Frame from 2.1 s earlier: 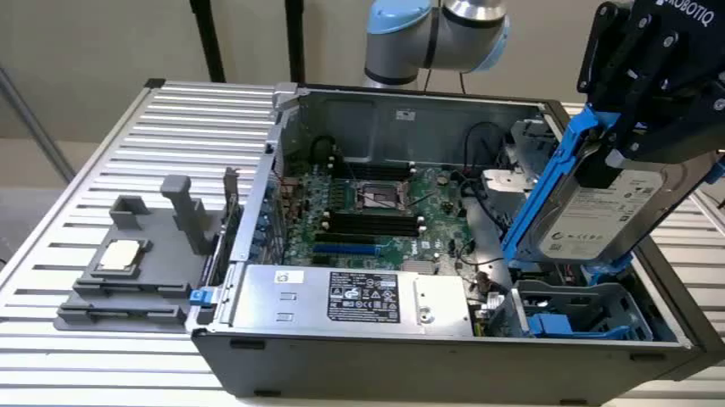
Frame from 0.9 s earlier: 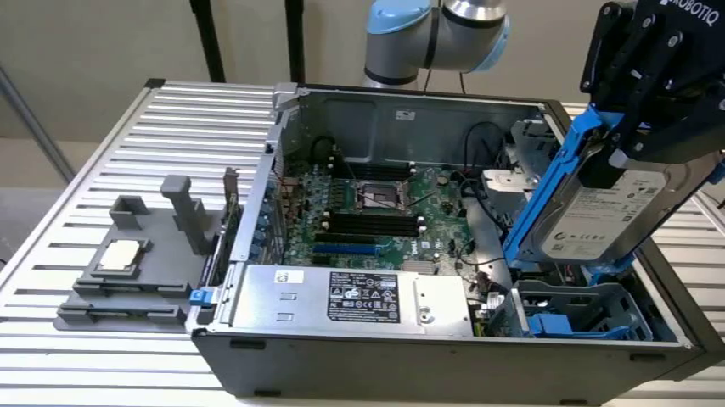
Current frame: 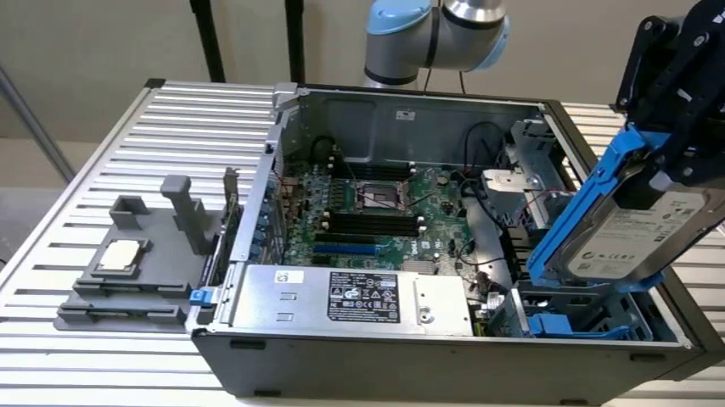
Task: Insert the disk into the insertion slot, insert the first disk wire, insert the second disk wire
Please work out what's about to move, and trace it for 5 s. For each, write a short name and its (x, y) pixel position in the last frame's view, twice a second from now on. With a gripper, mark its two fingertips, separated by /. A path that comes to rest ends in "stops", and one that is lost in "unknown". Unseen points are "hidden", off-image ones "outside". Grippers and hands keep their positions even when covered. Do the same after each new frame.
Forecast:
hard disk in blue caddy: (636, 225) (636, 231) (637, 238) (637, 243) (635, 246) (634, 250) (634, 254) (632, 256) (630, 258) stops
gripper: (616, 178)/(631, 201) (615, 190)/(630, 213) (615, 196)/(631, 219) (617, 199)/(632, 222) (613, 203)/(628, 226) (612, 206)/(626, 230) (614, 212)/(629, 236) (612, 215)/(627, 239) (611, 217)/(625, 241) stops

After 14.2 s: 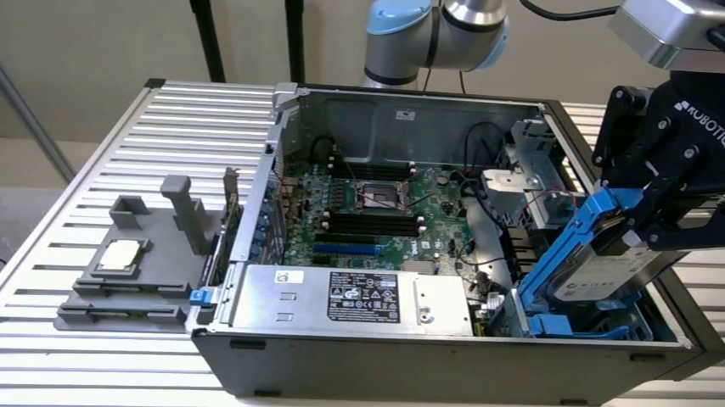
hard disk in blue caddy: (614, 262) (614, 263) (614, 263) (614, 263) (613, 265) (609, 270) (594, 286) (584, 297) (577, 304) (570, 311) (563, 318)

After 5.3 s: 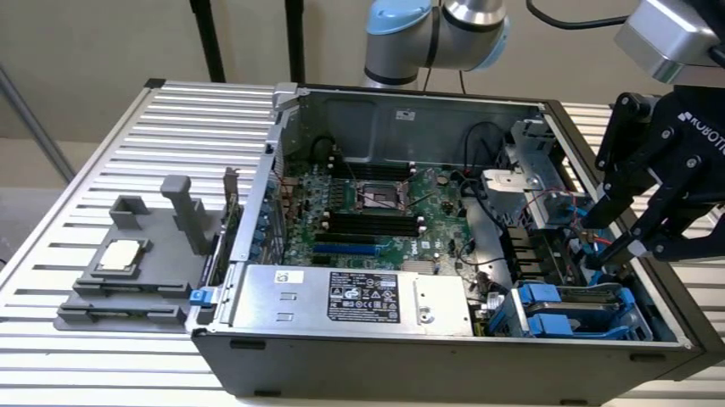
gripper: (594, 224)/(612, 256) (594, 224)/(612, 256) (594, 223)/(612, 255) (594, 223)/(611, 255) (594, 222)/(611, 254) (593, 222)/(611, 254) (593, 222)/(611, 253) (598, 223)/(615, 255) (609, 229)/(626, 261) (621, 234)/(639, 265) (625, 239)/(643, 269)

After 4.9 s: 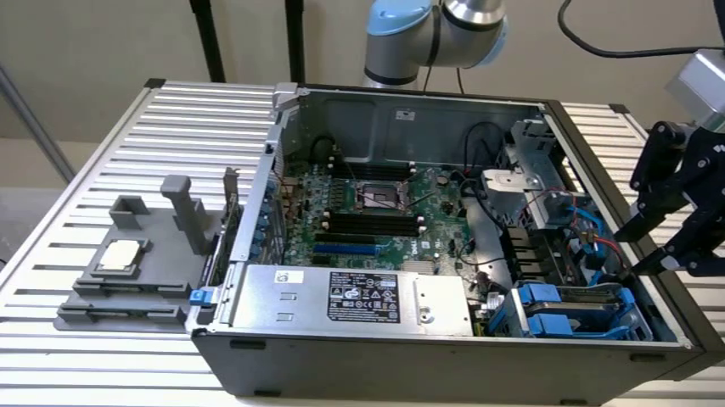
gripper: (626, 238)/(644, 268) (623, 242)/(640, 272) (623, 243)/(640, 273) (618, 246)/(635, 275) (612, 250)/(628, 279) (606, 253)/(621, 282) (600, 254)/(615, 284) (591, 250)/(609, 286) (579, 246)/(597, 281) (578, 246)/(596, 281) (585, 251)/(603, 287)

